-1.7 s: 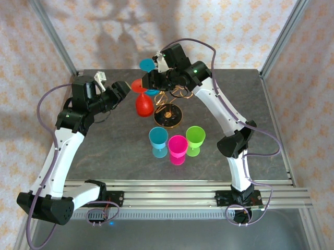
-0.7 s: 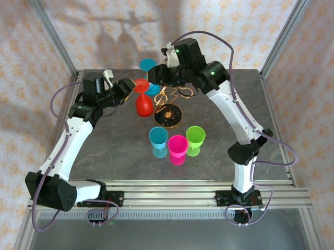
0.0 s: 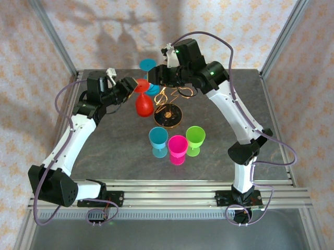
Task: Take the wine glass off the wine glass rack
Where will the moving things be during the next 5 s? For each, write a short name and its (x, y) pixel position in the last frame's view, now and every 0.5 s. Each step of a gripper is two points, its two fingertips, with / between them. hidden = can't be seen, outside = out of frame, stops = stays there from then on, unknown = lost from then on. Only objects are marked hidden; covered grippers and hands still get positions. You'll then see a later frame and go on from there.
red wine glass: (143, 99) (143, 99) (140, 97) (140, 96) (142, 95) (144, 93) (145, 92) (145, 91) (145, 91) (142, 89) (136, 90)
robot's left gripper: (134, 88)/(137, 83) (135, 85)/(136, 83) (135, 82)/(135, 82) (136, 82)/(136, 81) (137, 80)/(137, 80) (139, 76)/(139, 76) (142, 77)/(142, 76) (144, 76)/(144, 75) (144, 74)/(144, 74) (141, 74)/(141, 74) (134, 72)/(134, 72)

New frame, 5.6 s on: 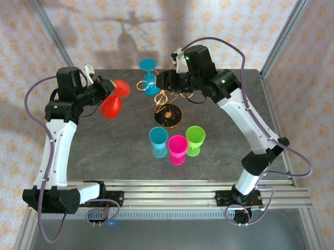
red wine glass: (114, 101) (91, 115) (83, 120) (76, 124) (74, 123) (79, 116) (80, 118) (90, 120) (101, 122) (106, 123) (109, 123)
robot's left gripper: (114, 85)/(114, 85) (99, 101)/(99, 101) (90, 111)/(90, 111) (100, 125)/(100, 125) (101, 131)/(101, 131) (101, 132)/(101, 132) (100, 137)/(100, 137) (104, 141)/(104, 141) (111, 142)/(111, 142) (116, 144)/(116, 144) (117, 144)/(117, 144)
robot's right gripper: (156, 83)/(162, 84) (165, 96)/(171, 97) (172, 103)/(177, 104) (172, 102)/(178, 103) (170, 110)/(176, 111) (174, 111)/(180, 112) (162, 97)/(168, 96) (123, 107)/(131, 102) (102, 119)/(112, 110) (96, 122)/(105, 110) (103, 128)/(110, 116)

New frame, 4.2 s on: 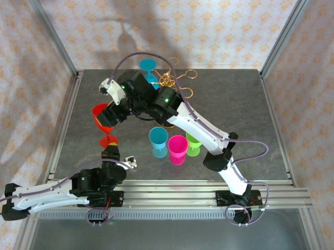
red wine glass: (105, 122) (107, 123) (110, 124) (112, 125) (113, 128) (113, 131) (114, 130) (115, 125) (116, 121) (122, 117) (127, 115)
robot's left gripper: (114, 143)/(114, 143) (116, 144)/(116, 144) (117, 144)/(117, 144) (117, 145)/(117, 145) (117, 145)/(117, 145) (117, 143)/(116, 146) (117, 139)/(115, 147) (117, 137)/(115, 149) (116, 137)/(115, 149) (113, 137)/(113, 149) (111, 137)/(111, 149)
robot's right gripper: (99, 119)/(108, 108) (97, 124)/(106, 112) (106, 128)/(111, 118) (110, 129)/(113, 123) (112, 132)/(112, 132) (112, 133)/(112, 133) (111, 132)/(111, 132) (112, 128)/(112, 128) (114, 126)/(114, 126) (118, 123)/(118, 123) (122, 121)/(122, 121)

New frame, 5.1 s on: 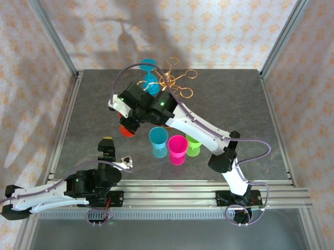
red wine glass: (128, 114) (133, 120) (137, 126) (136, 129) (135, 136) (137, 150) (141, 155) (146, 159) (148, 161) stops
robot's left gripper: (110, 137)/(111, 149) (104, 137)/(107, 149) (102, 137)/(105, 149) (101, 137)/(105, 148) (97, 136)/(103, 147) (93, 134)/(101, 146) stops
robot's right gripper: (124, 122)/(124, 122) (129, 126)/(129, 126) (133, 131)/(133, 131) (131, 132)/(131, 132) (131, 139)/(131, 139) (133, 152)/(133, 152) (141, 163)/(141, 163) (142, 163)/(142, 163) (142, 164)/(142, 164) (142, 164)/(142, 164) (140, 165)/(143, 161)

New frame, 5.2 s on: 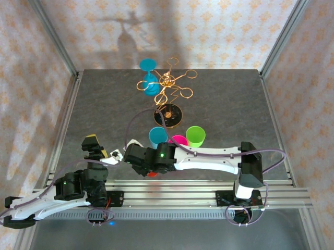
robot's left gripper: (94, 135)/(101, 146) (92, 133)/(101, 144) (84, 108)/(106, 121) (90, 80)/(113, 85) (113, 71)/(125, 62) (131, 70)/(136, 60) (137, 64)/(141, 56) (138, 66)/(142, 59) (140, 66)/(144, 60) stops
robot's right gripper: (139, 164)/(143, 160) (137, 154)/(143, 147) (164, 114)/(172, 110) (172, 107)/(179, 105) (184, 95)/(190, 94) (183, 89)/(189, 88) stops

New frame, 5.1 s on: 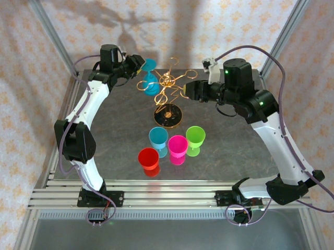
blue wine glass: (150, 78) (145, 76) (147, 74) (150, 74) (152, 73) (153, 76) (155, 76) (155, 75) (144, 65) (126, 72) (115, 76)
robot's left gripper: (142, 65)/(144, 61) (143, 59)/(143, 59) (144, 57)/(144, 57) (148, 56)/(148, 56) (151, 56)/(151, 56) (153, 60)/(153, 60) (155, 58)/(155, 58) (155, 57)/(155, 57) (142, 47)/(142, 47) (131, 52)/(131, 52) (114, 72)/(114, 72)

